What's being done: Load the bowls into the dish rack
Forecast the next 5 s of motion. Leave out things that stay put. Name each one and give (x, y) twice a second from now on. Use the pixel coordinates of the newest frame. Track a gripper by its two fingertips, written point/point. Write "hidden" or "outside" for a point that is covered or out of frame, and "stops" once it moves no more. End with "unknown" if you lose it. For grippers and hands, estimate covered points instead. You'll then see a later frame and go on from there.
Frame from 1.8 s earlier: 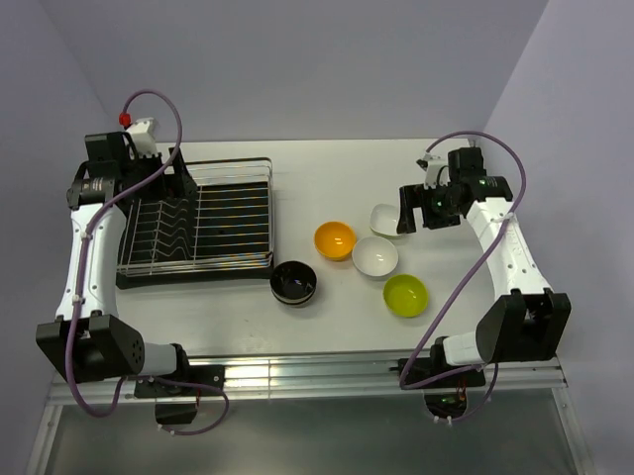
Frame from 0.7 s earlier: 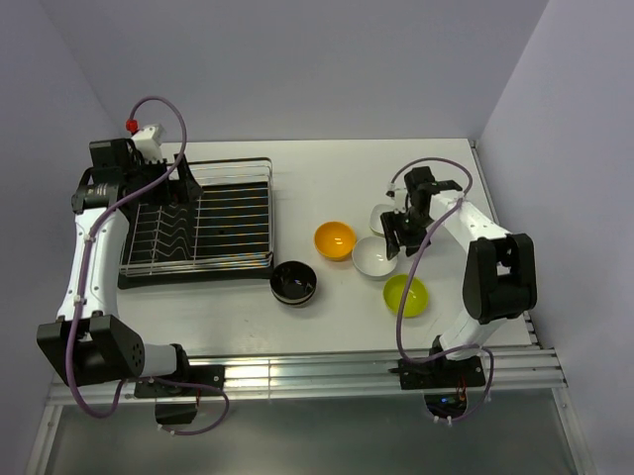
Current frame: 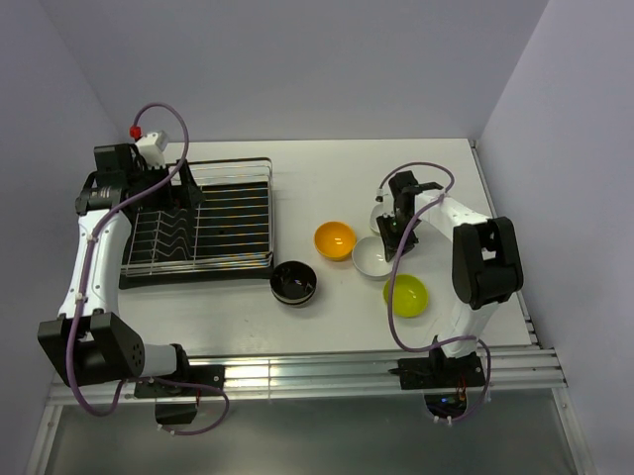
round white bowl: (374, 256) (373, 252) (366, 192) (345, 153) (324, 154) (308, 160) (302, 166) (299, 169) (298, 170) (293, 173) (263, 173)
robot's left gripper: (173, 198)/(204, 196) (174, 199)/(204, 197) (172, 179)/(203, 179) (198, 146)/(223, 147) (277, 151)/(291, 150) (289, 174)/(299, 168) (288, 180)/(300, 172) (285, 181)/(299, 173) (285, 181)/(298, 174) (283, 186)/(296, 178) (254, 183)/(268, 173)
robot's right gripper: (387, 260)/(393, 259) (389, 259)/(390, 259) (384, 199)/(385, 199) (358, 150)/(359, 150) (330, 154)/(330, 154) (313, 166)/(314, 166) (307, 173)/(307, 173) (307, 176)/(307, 176) (307, 177)/(308, 177) (298, 179)/(310, 179) (293, 179)/(314, 179)

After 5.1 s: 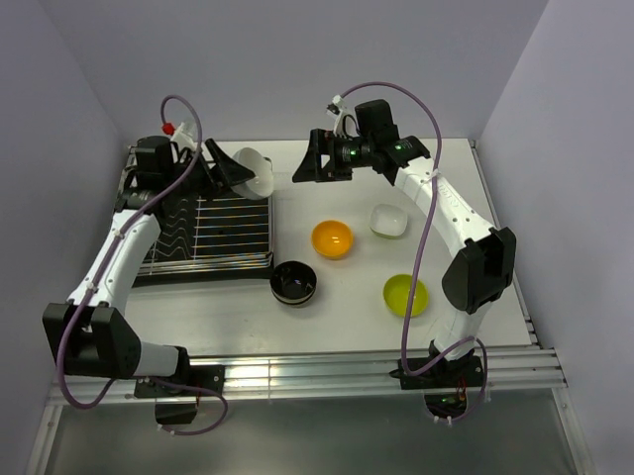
round white bowl: (252, 173) (192, 171) (141, 172) (124, 179) (125, 184) (129, 189) (139, 194) (143, 196) (144, 196) (146, 196) (152, 199)
robot's left gripper: (237, 184)/(252, 173) (177, 181)/(197, 171) (127, 181)/(152, 172) (111, 183)/(139, 179) (110, 178)/(139, 179) (118, 189)/(147, 193) (127, 189)/(155, 196) (129, 192)/(157, 199) (131, 191)/(158, 198) (133, 191)/(160, 198) (138, 193)/(171, 201)

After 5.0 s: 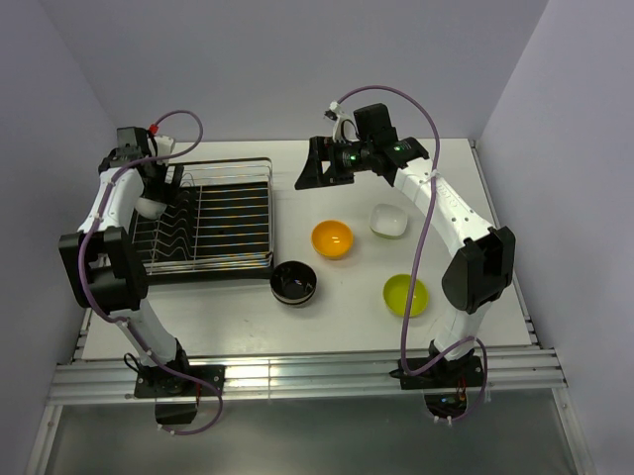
tan bowl with black interior: (293, 282) (293, 282) (293, 282) (293, 282) (293, 282) (293, 282) (292, 281) (292, 282) (293, 284) (295, 268) (299, 225)
robot's left gripper: (138, 193)/(171, 201) (139, 181)/(173, 189) (145, 157)/(180, 165) (185, 180)/(214, 192) (211, 209)/(234, 227) (215, 209)/(238, 225) (215, 207)/(238, 222) (214, 206)/(238, 222) (214, 206)/(238, 221) (214, 205)/(239, 220) (231, 200)/(250, 206)
robot's right gripper: (295, 187)/(317, 185) (296, 186)/(318, 183) (307, 200)/(329, 193) (330, 231)/(349, 217) (351, 262)/(363, 251) (319, 275)/(330, 267) (306, 282)/(316, 277) (308, 277)/(313, 275) (311, 274)/(311, 274) (313, 260)/(313, 260) (327, 217)/(327, 217)

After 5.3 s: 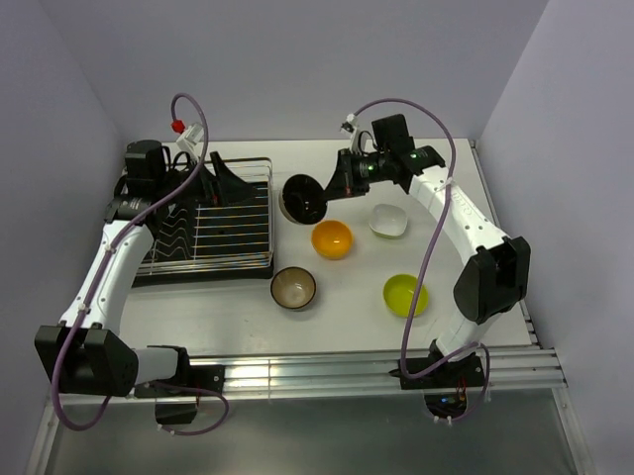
tan bowl with black interior: (302, 199) (297, 183) (291, 189) (290, 191) (288, 193) (287, 195) (262, 196) (202, 201) (154, 211) (127, 217) (124, 220)
robot's left gripper: (243, 192)/(258, 191) (260, 195)/(275, 190) (266, 194)/(282, 189) (272, 199)/(287, 191) (276, 203)/(289, 194) (276, 203)/(286, 195) (253, 201)/(264, 194) (192, 208)/(208, 201) (139, 218)/(163, 213) (115, 222)/(142, 219) (107, 218)/(135, 218)
robot's right gripper: (322, 197)/(322, 197) (316, 183)/(316, 183) (309, 188)/(309, 188) (306, 191)/(306, 191) (304, 191)/(304, 191) (303, 192)/(303, 192) (293, 191)/(305, 190) (292, 194)/(308, 191) (293, 197)/(312, 193) (295, 200)/(314, 196) (296, 202)/(315, 196)

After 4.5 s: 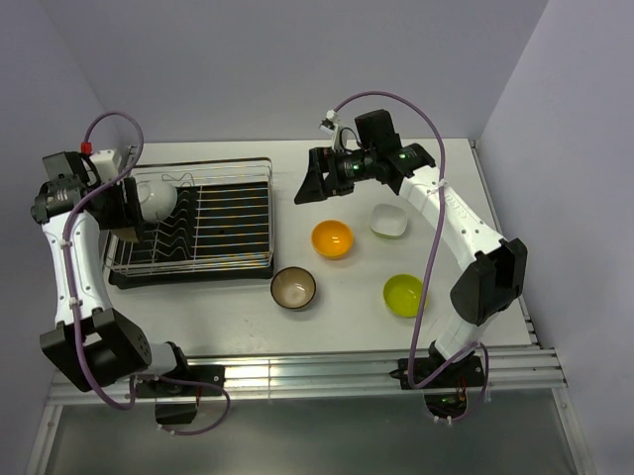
tan bowl with black interior: (126, 218) (124, 221) (133, 227) (137, 232) (142, 236) (146, 239) stops
robot's left gripper: (113, 222)/(141, 220) (107, 218)/(136, 219) (120, 226)/(147, 230) (123, 230)/(150, 234) (128, 232)/(154, 236) (133, 230)/(166, 235) (135, 222)/(172, 227) (136, 195)/(175, 202) (170, 183)/(203, 196) (194, 191)/(223, 204) (200, 199)/(228, 209)
robot's right gripper: (295, 200)/(314, 196) (296, 202)/(316, 197) (297, 203)/(317, 198) (298, 205)/(317, 200) (299, 208)/(319, 202) (300, 209)/(320, 203) (301, 209)/(321, 201) (319, 199)/(341, 190) (343, 220)/(362, 212) (319, 256)/(336, 243) (312, 285)/(326, 273)

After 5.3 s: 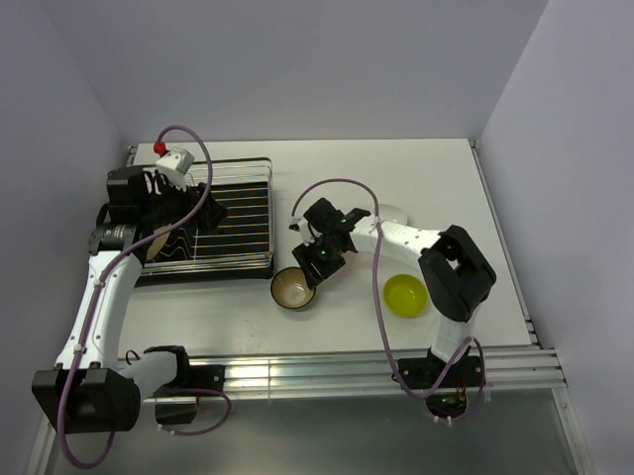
beige bowl with dark rim: (293, 288) (304, 257) (317, 222) (324, 196) (318, 203) (312, 209) (309, 215) (307, 219) (286, 207) (249, 199) (228, 199)
robot's left gripper: (201, 199)/(228, 210) (201, 200)/(229, 211) (216, 205)/(238, 217) (256, 194)/(271, 204) (285, 200)/(303, 206) (293, 213)/(307, 214) (300, 215)/(307, 214) (299, 221)/(306, 218) (277, 213)/(286, 208) (236, 202)/(253, 198) (214, 200)/(236, 199)
robot's right gripper: (309, 287)/(322, 277) (311, 282)/(312, 281) (331, 233)/(332, 232) (338, 180)/(339, 179) (322, 191)/(323, 190) (318, 195)/(319, 194) (315, 198)/(316, 197) (308, 203)/(315, 195) (303, 208)/(318, 191) (309, 202)/(326, 186) (309, 203)/(325, 188)

